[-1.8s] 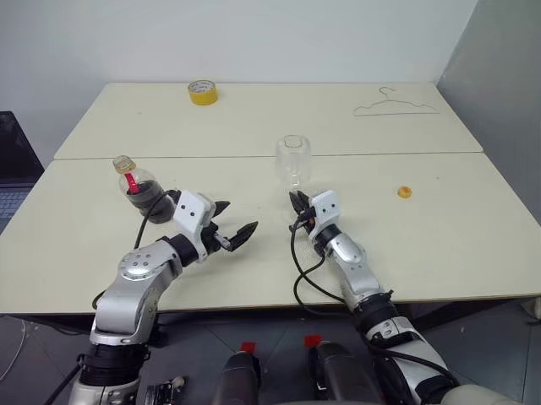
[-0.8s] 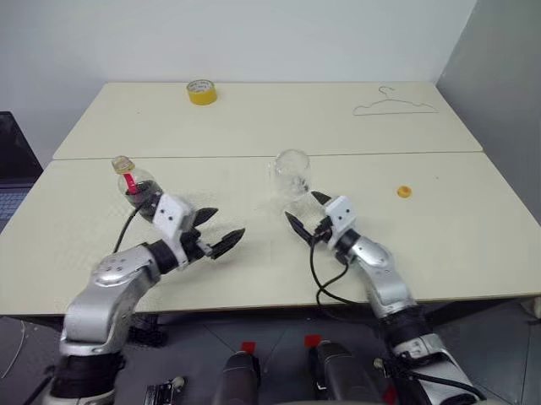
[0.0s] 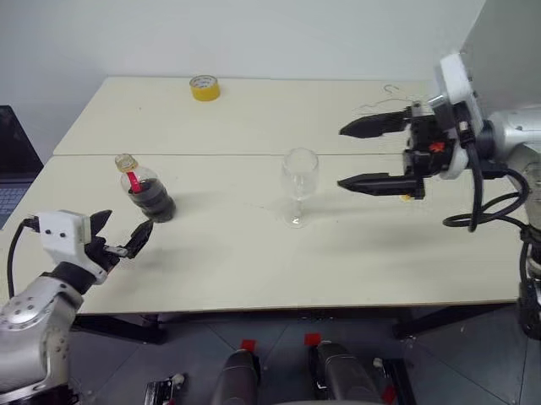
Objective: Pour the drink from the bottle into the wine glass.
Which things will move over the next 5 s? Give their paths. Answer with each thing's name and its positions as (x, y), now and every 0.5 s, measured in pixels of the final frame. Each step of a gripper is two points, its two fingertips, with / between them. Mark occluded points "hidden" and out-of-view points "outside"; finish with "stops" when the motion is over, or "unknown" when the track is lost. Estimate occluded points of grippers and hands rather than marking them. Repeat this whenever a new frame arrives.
plastic bottle of dark drink: (145, 192) (147, 190) (149, 188) (153, 187) (155, 169) (196, 132) (239, 120) (254, 126) (258, 127) (257, 126) (256, 124)
left gripper: (112, 211)/(153, 220) (126, 204)/(164, 213) (140, 198)/(176, 205) (150, 195)/(183, 203) (149, 177)/(180, 187) (184, 142)/(211, 153) (224, 121)/(244, 139) (245, 115)/(253, 137) (251, 110)/(256, 135) (250, 105)/(257, 131) (249, 100)/(258, 127)
right gripper: (337, 183)/(339, 132) (322, 193)/(322, 140) (307, 203)/(305, 147) (299, 207)/(297, 151) (323, 188)/(329, 140) (347, 172)/(362, 137) (352, 172)/(369, 140) (348, 178)/(365, 144) (347, 181)/(364, 146) (345, 182)/(362, 147) (343, 183)/(360, 148)

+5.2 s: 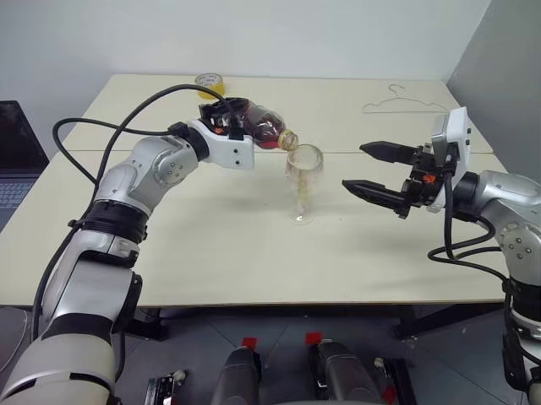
plastic bottle of dark drink: (255, 123) (254, 123) (256, 123) (260, 117) (260, 116) (259, 113) (216, 115) (168, 137) (164, 165) (163, 182) (162, 183)
left gripper: (249, 100)/(258, 126) (247, 100)/(256, 126) (250, 99)/(258, 125) (253, 91)/(260, 119) (254, 89)/(261, 117) (254, 86)/(263, 118) (210, 112)/(231, 130) (165, 150)/(195, 157) (161, 172)/(192, 178) (155, 183)/(189, 190) (143, 173)/(177, 189)
right gripper: (342, 183)/(359, 148) (342, 182)/(359, 148) (342, 182)/(360, 148) (341, 182)/(359, 149) (339, 185)/(356, 151) (337, 186)/(354, 153) (334, 194)/(349, 161) (331, 200)/(345, 168) (328, 200)/(341, 167) (328, 200)/(340, 167) (338, 198)/(349, 165)

